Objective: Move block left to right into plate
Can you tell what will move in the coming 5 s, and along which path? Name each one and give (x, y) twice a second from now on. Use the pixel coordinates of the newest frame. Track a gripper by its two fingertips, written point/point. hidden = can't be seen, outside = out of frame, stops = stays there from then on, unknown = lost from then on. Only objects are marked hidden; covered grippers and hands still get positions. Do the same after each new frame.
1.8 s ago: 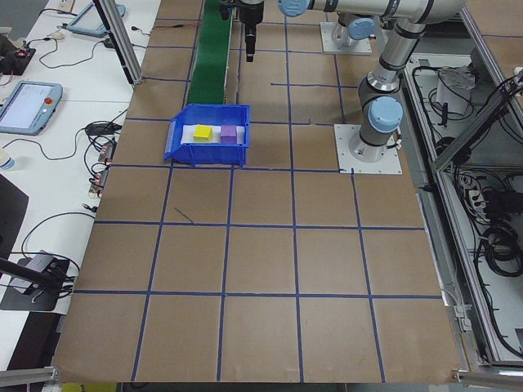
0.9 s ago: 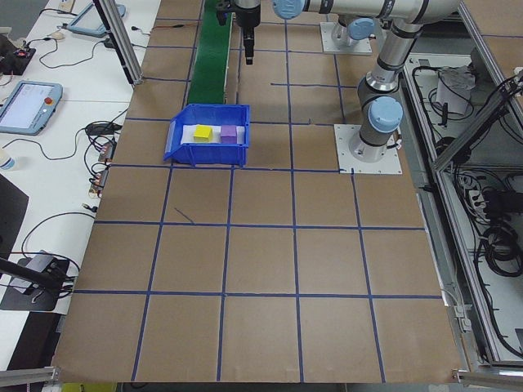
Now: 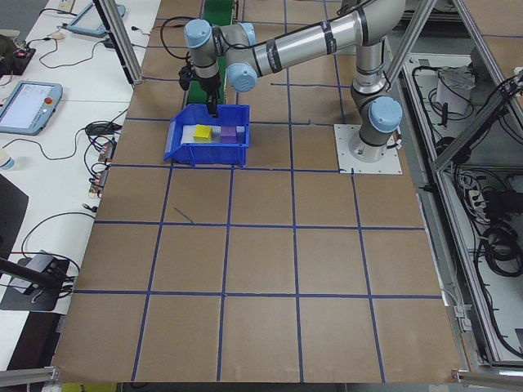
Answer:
purple block: (229, 135) (229, 135) (229, 135) (228, 134) (224, 125) (217, 106) (211, 89) (209, 80) stops
robot's left gripper: (216, 117)/(217, 99) (215, 131)/(217, 114) (220, 138)/(221, 121) (224, 139)/(225, 133) (222, 133)/(222, 130) (212, 114)/(213, 110) (207, 87)/(207, 83) (205, 81)/(206, 76) (205, 84)/(206, 77) (206, 89)/(208, 73) (205, 77)/(208, 60)

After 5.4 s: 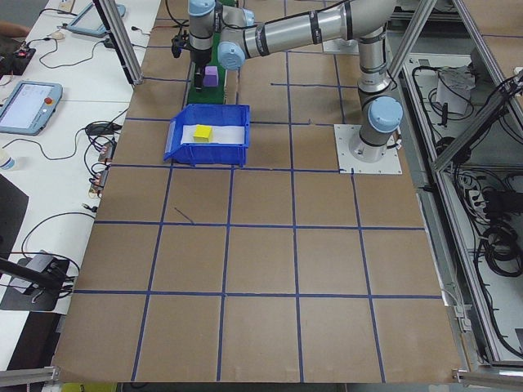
purple block: (210, 76) (211, 71) (211, 66) (212, 61) (212, 57) (212, 55) hidden hidden hidden hidden hidden
yellow block: (203, 135) (203, 135) (203, 135) (202, 134) (199, 133) (199, 123) (202, 97) (204, 80) (207, 82) stops
robot's left gripper: (199, 91)/(202, 75) (192, 124)/(197, 108) (199, 135)/(204, 118) (204, 139)/(207, 124) (203, 137)/(203, 134) (197, 125)/(198, 121) (200, 94)/(200, 90) (207, 80)/(206, 77) (209, 84)/(209, 81) (206, 87)/(206, 82) (207, 91)/(208, 78)

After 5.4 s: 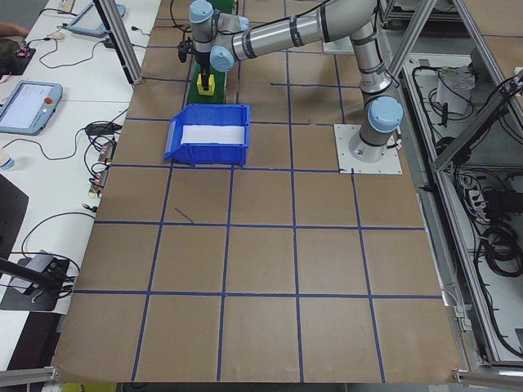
yellow block: (206, 84) (207, 79) (208, 74) (208, 70) (209, 65) (210, 61) (210, 57) (211, 53) (212, 49) (212, 45) (213, 40)
robot's left gripper: (206, 89)/(207, 74) (211, 75)/(212, 60) (228, 68)/(228, 52) (246, 63)/(246, 48) stops
robot's right gripper: outside outside outside (217, 1)/outside (218, 10)/(221, 5) (220, 14)/(222, 10) (221, 10)/(222, 8) outside outside outside outside

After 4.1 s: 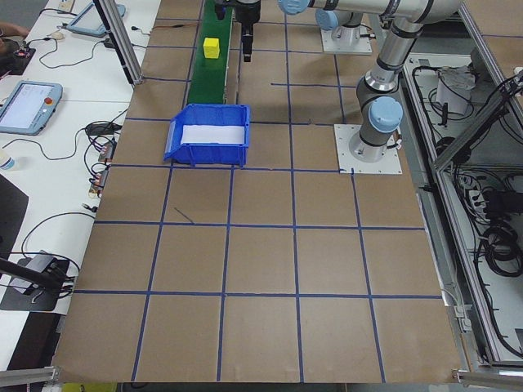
yellow block: (212, 48) (212, 44) (213, 39) (213, 35) (214, 31) (214, 28) (215, 24) (215, 20) (216, 17) stops
robot's right gripper: outside outside outside outside outside outside outside (216, 1)/outside (216, 9)/(218, 1) (215, 17)/(218, 10) (216, 18)/(217, 15)

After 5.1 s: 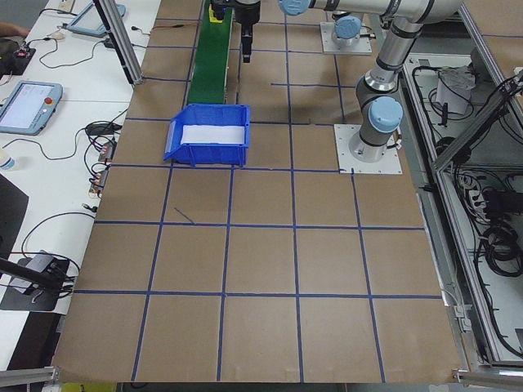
robot's right gripper: (216, 17)/(217, 14) outside outside outside outside outside outside outside outside outside outside

